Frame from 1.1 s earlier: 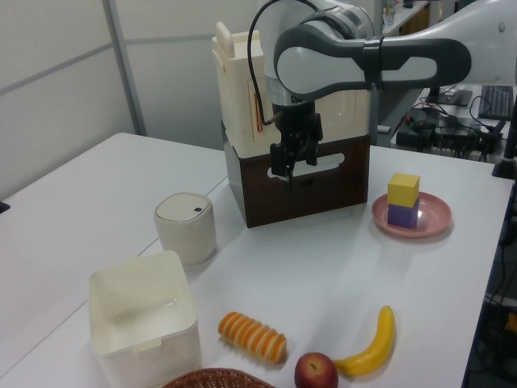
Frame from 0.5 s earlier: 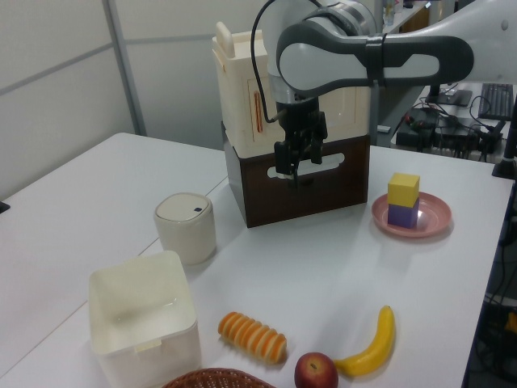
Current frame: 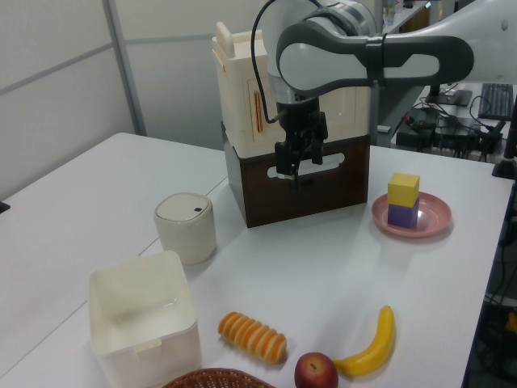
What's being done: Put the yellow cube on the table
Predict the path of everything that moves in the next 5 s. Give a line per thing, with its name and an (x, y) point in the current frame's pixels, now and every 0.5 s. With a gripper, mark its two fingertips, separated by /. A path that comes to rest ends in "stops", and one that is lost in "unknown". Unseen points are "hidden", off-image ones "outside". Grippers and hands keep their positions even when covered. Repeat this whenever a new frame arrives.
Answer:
gripper: (317, 165)/(295, 187) (316, 166)/(294, 189) (314, 169)/(293, 192) (314, 169)/(293, 193) (307, 181)/(287, 205) (335, 159)/(315, 181) (398, 129)/(385, 147) (423, 140)/(410, 158) (418, 166)/(406, 183) stops

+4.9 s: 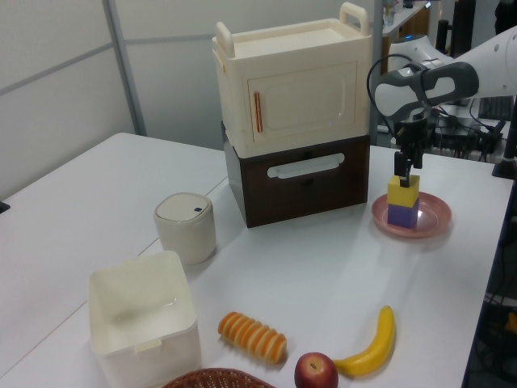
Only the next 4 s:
yellow cube: (403, 190) (403, 190) (400, 188) (381, 184) (340, 197) (300, 244) (297, 281) (300, 287) (300, 287)
gripper: (418, 169)/(406, 186) (416, 180)/(405, 196) (413, 185)/(406, 196) (394, 177)/(388, 187) (349, 189)/(342, 202) (309, 237)/(299, 252) (297, 249)/(280, 274) (305, 204)/(286, 228) (318, 164)/(296, 187)

